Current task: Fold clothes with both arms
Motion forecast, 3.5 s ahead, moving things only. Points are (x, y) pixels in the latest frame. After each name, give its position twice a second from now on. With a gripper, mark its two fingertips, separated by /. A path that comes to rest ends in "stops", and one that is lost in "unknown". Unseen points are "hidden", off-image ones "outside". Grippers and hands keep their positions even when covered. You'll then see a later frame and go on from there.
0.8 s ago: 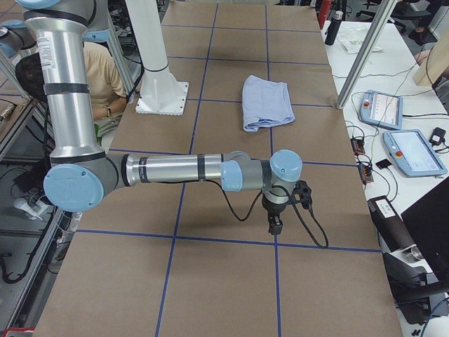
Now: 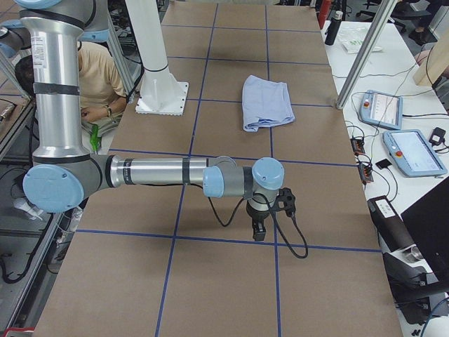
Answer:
robot's right gripper: (252, 213)/(255, 236) (243, 211)/(246, 235) (241, 206)/(243, 230) (242, 202)/(244, 225) (245, 200)/(245, 224) (246, 196)/(246, 219) (252, 191)/(253, 213) (257, 186)/(258, 209)

